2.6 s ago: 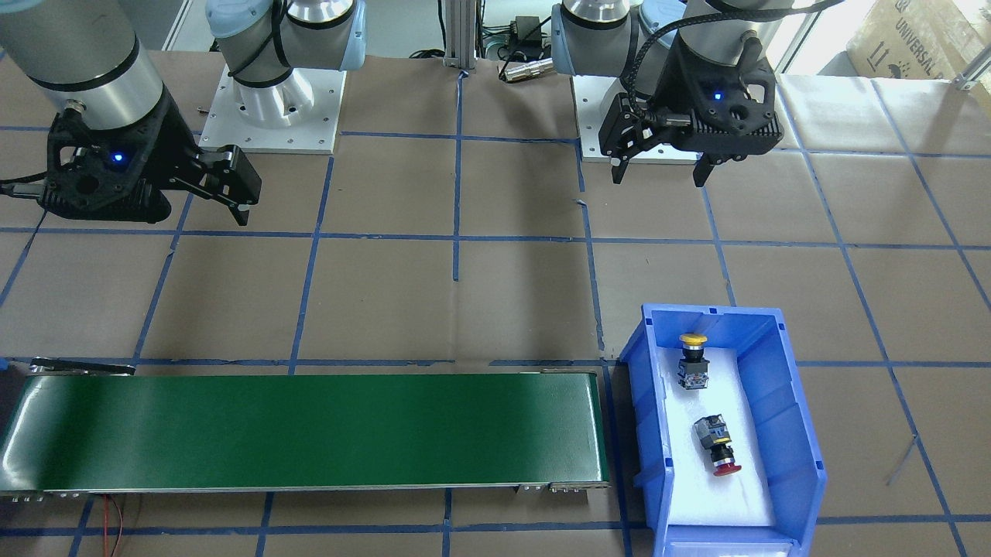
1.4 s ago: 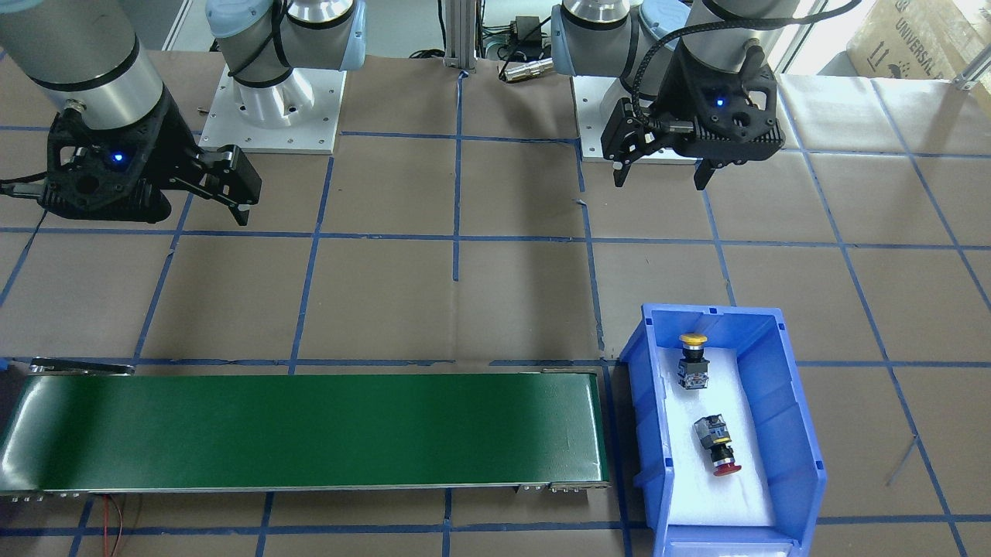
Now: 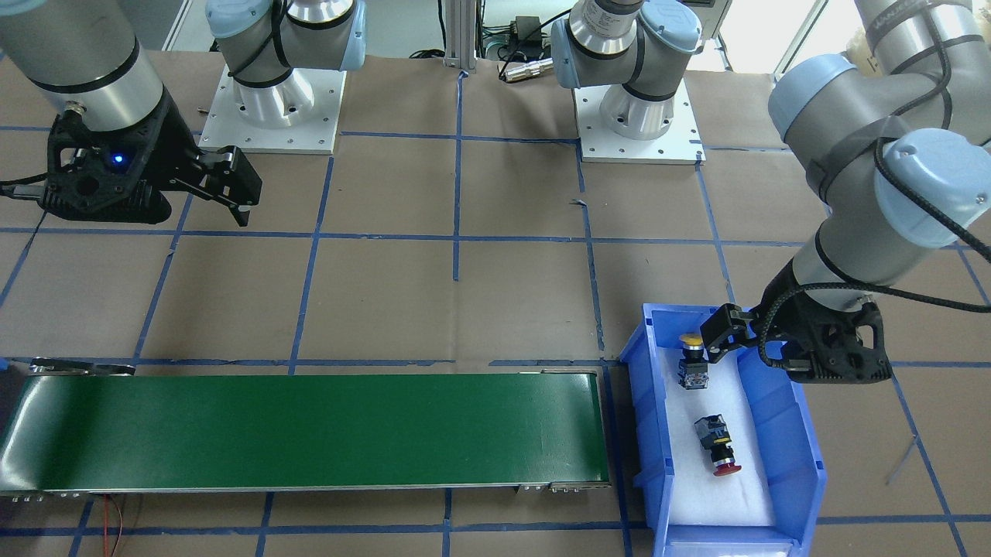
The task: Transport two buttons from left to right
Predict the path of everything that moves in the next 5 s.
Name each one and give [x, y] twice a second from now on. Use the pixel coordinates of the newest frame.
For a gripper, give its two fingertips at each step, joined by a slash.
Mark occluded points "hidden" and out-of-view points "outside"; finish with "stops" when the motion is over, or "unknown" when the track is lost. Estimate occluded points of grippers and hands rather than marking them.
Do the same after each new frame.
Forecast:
red-capped push button: [717, 444] [717, 444] [717, 444] [717, 444] [716, 438] [713, 419] [710, 400] [694, 389] [618, 418] [576, 423] [537, 429]
robot's left gripper: [780, 358]/[712, 357] [764, 384]/[700, 384] [748, 409]/[689, 409] [733, 420]/[678, 420] [724, 425]/[679, 425] [734, 423]/[712, 423] [754, 370]/[730, 373] [688, 359]/[662, 363] [596, 391]/[572, 394] [545, 396]/[522, 398] [541, 404]/[518, 407]

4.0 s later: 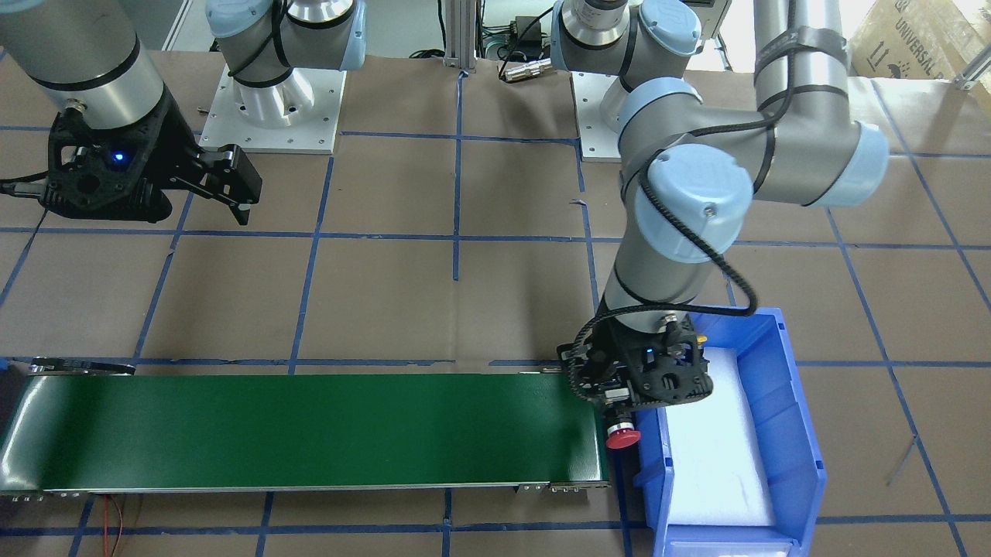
red-capped push button: [619, 418] [578, 423] [537, 429] [526, 429] [515, 429] [506, 429] [497, 429] [486, 429] [476, 430] [465, 430] [453, 430]
robot's left gripper: [599, 391]/[575, 394] [546, 395]/[523, 398] [541, 404]/[518, 407] [568, 400]/[506, 408] [651, 403]/[583, 414] [736, 406]/[671, 413] [758, 376]/[697, 383] [747, 359]/[689, 366] [729, 352]/[674, 358] [719, 355]/[667, 362] [711, 357]/[670, 362]
robot's right gripper: [243, 218]/[159, 216] [243, 218]/[159, 216] [243, 219]/[159, 216] [242, 218]/[159, 216] [243, 219]/[159, 216] [236, 225]/[153, 221] [255, 256]/[172, 258] [349, 303]/[272, 316] [402, 347]/[331, 355] [433, 374]/[364, 376] [471, 381]/[406, 389]

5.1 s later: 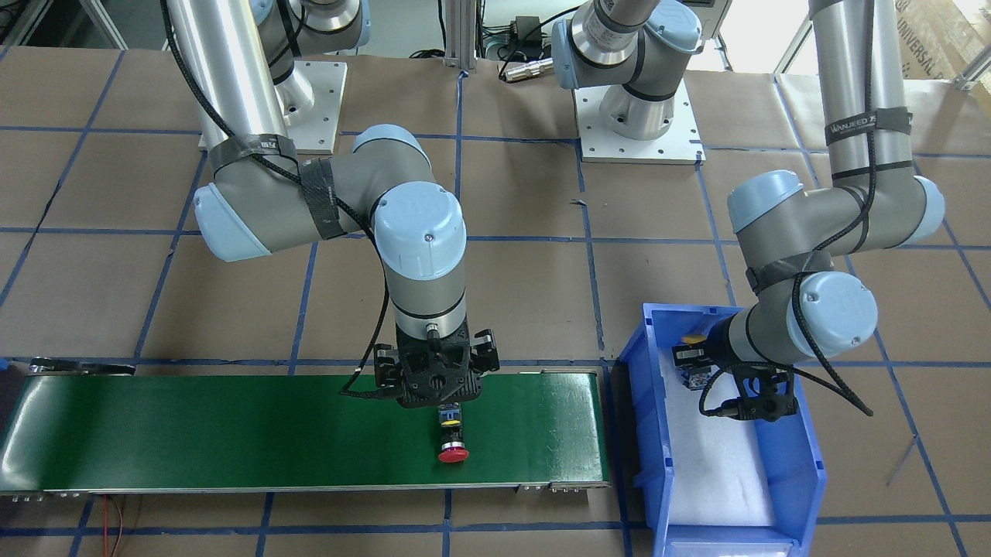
red-capped push button: [451, 430] [443, 431] [435, 434] [395, 436] [211, 408] [26, 379] hidden hidden hidden hidden hidden
yellow-capped push button: [692, 362] [728, 359] [756, 359] [762, 362] hidden hidden hidden hidden hidden [454, 418] [440, 419]
robot's left gripper: [708, 359]/[676, 363] [731, 363]/[705, 366] [773, 354]/[742, 357] [730, 363]/[697, 366] [614, 385]/[581, 390] [540, 418]/[508, 424] [504, 427]/[474, 433] [500, 429]/[466, 436] [527, 420]/[460, 433] [604, 408]/[534, 418] [672, 336]/[602, 343]
robot's right gripper: [472, 382]/[408, 391] [468, 392]/[409, 401] [444, 402]/[422, 406] [380, 419]/[355, 424] [213, 392]/[183, 397] [41, 338]/[8, 344] outside outside outside outside outside

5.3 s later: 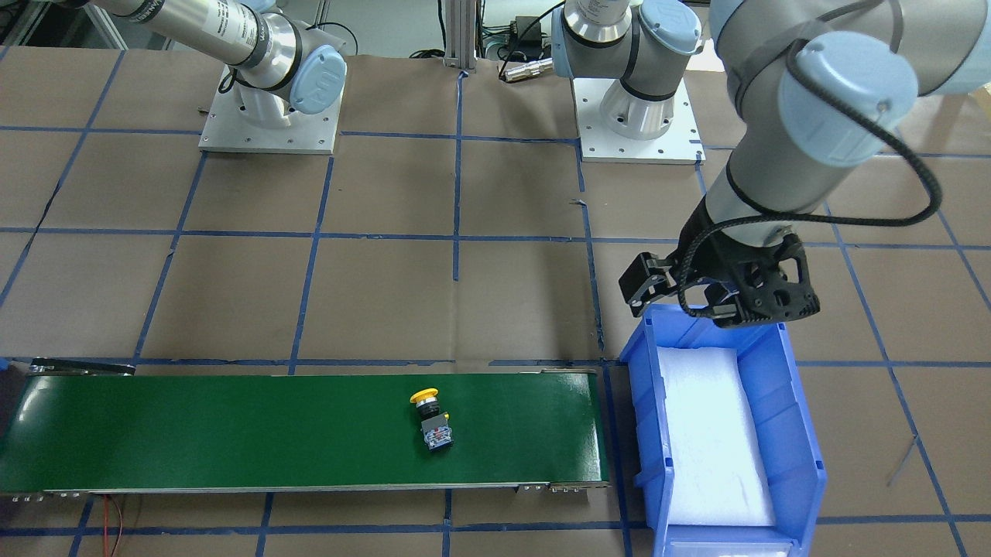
yellow-capped push button: [432, 419] [422, 421] [411, 421] [400, 421] [392, 421] [380, 421] [367, 421] [356, 421] [346, 421] [337, 421] [324, 421]
robot's left gripper: [705, 301]/[635, 310] [748, 261]/[680, 273] [766, 267]/[695, 272] [786, 262]/[714, 269] [800, 247]/[724, 256] [792, 237]/[715, 244] stops
robot's right gripper: outside outside outside outside outside [32, 384]/outside [191, 395]/[104, 413] [314, 429]/[233, 436] [353, 454]/[278, 458] [358, 441]/[290, 445] [348, 443]/[296, 446]

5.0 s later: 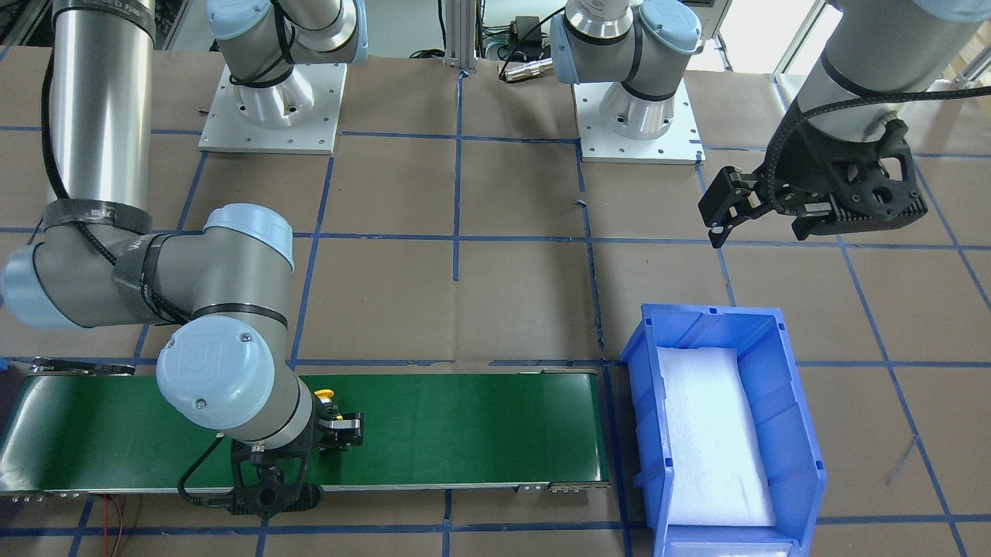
yellow-capped push button: [328, 421] [249, 415] [170, 410] [125, 407] hidden hidden hidden hidden hidden hidden hidden
robot's right gripper: [349, 442]/[295, 446] [326, 448]/[297, 450] [217, 447]/[184, 452] outside outside outside outside outside outside outside outside

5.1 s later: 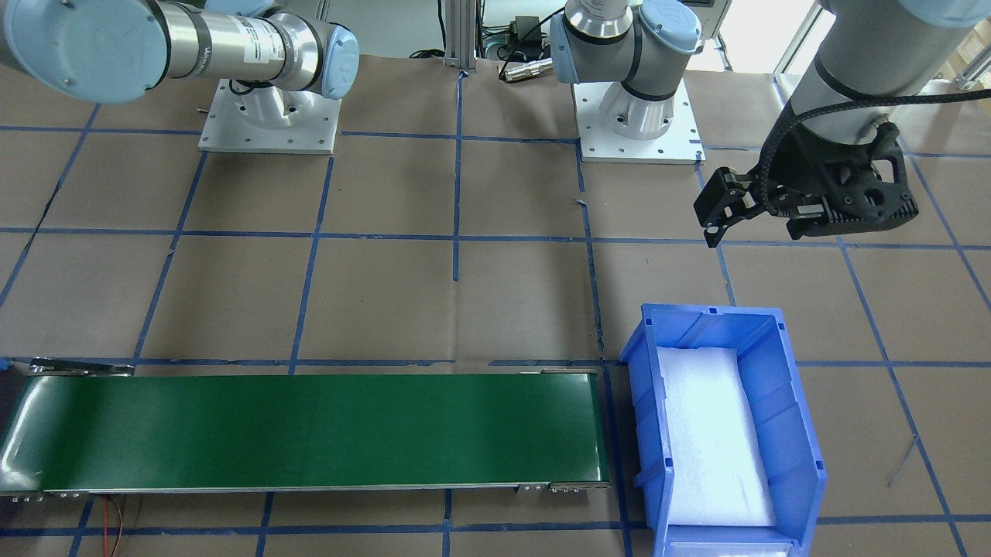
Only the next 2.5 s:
robot's left gripper: [787, 234]/[711, 242] [787, 234]/[711, 241] [787, 233]/[711, 241] [749, 230]/[671, 233] [707, 222]/[628, 219] [705, 223]/[626, 220]
robot's right gripper: outside [39, 502]/outside [206, 435]/[116, 433] [255, 280]/[170, 278] [273, 206]/[195, 205] [276, 171]/[196, 173]

